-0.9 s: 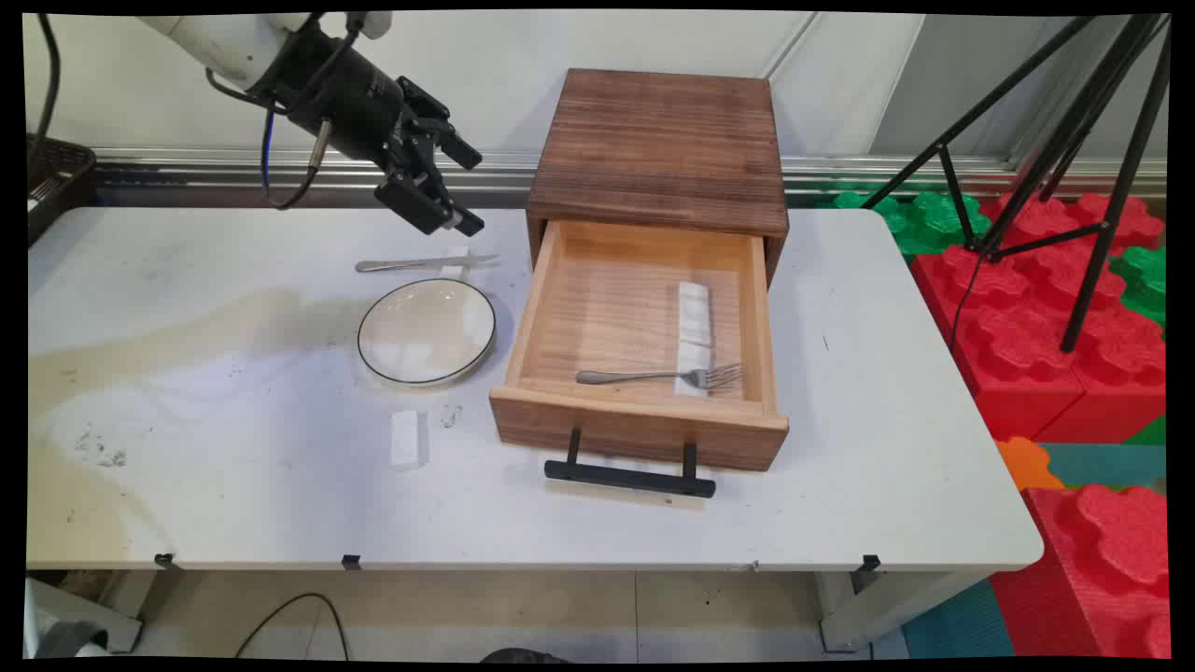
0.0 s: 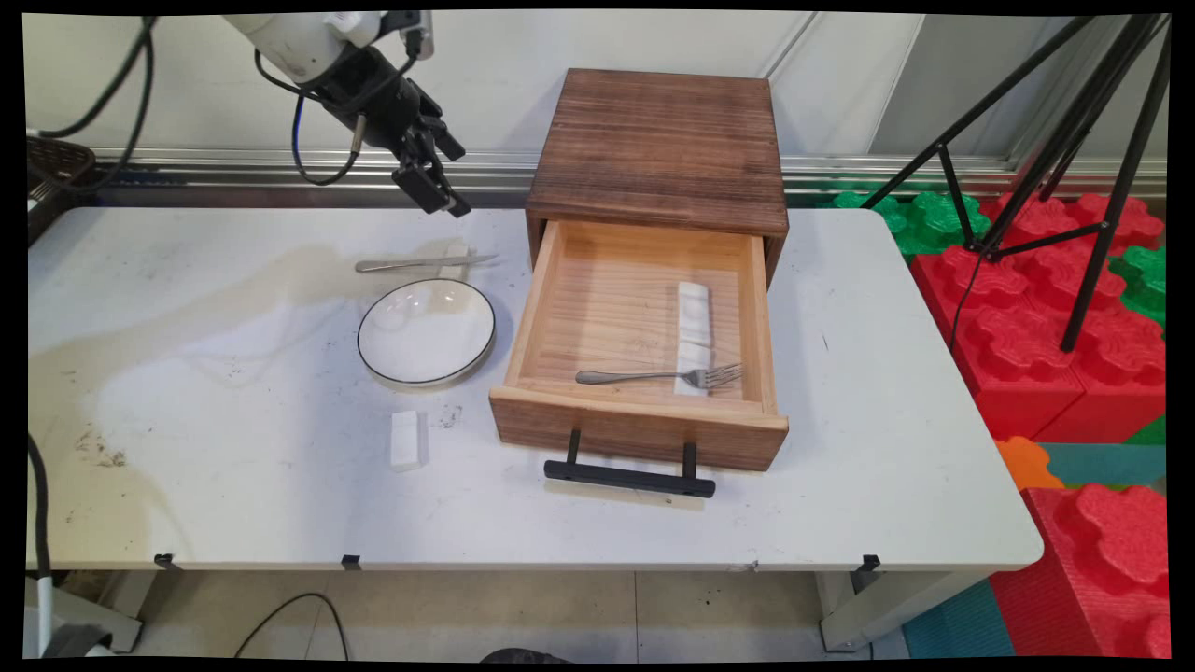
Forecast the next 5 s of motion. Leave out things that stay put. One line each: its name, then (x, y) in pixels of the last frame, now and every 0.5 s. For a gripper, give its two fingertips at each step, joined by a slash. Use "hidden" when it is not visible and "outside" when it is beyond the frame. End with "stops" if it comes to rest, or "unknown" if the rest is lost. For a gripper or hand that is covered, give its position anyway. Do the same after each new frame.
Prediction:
silver table knife: (428, 263) (428, 263) (428, 263) (428, 263) (428, 263) (428, 263) (428, 263) (428, 261) (424, 255) (417, 233) (405, 196)
black robot gripper: (463, 211)/(459, 155) (453, 221)/(449, 167) (443, 231)/(439, 180) (432, 246)/(429, 197) (424, 263)/(423, 216) (426, 272)/(427, 229) (427, 274)/(428, 236) (429, 268)/(428, 249) (427, 260)/(425, 249) (422, 239)/(419, 228) (414, 202)/(410, 190)

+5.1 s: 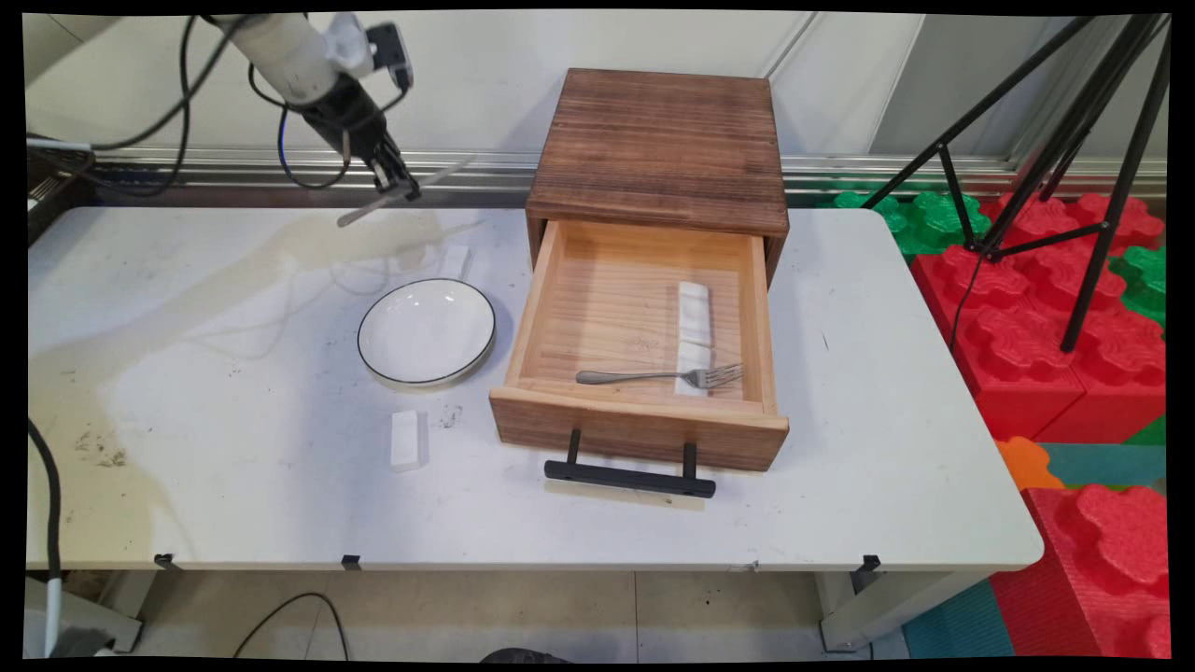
silver table knife: (403, 190) (422, 146) (456, 121) (517, 132) (581, 154) (641, 185) (667, 218) (667, 244) (667, 270) (664, 286) (661, 297)
black robot gripper: (413, 196)/(409, 185) (430, 154)/(428, 142) (461, 133)/(459, 119) (519, 145)/(517, 130) (581, 169)/(579, 154) (639, 200)/(637, 185) (665, 232)/(663, 218) (666, 256)/(663, 243) (666, 280)/(663, 268) (664, 296)/(661, 284) (661, 306)/(659, 295)

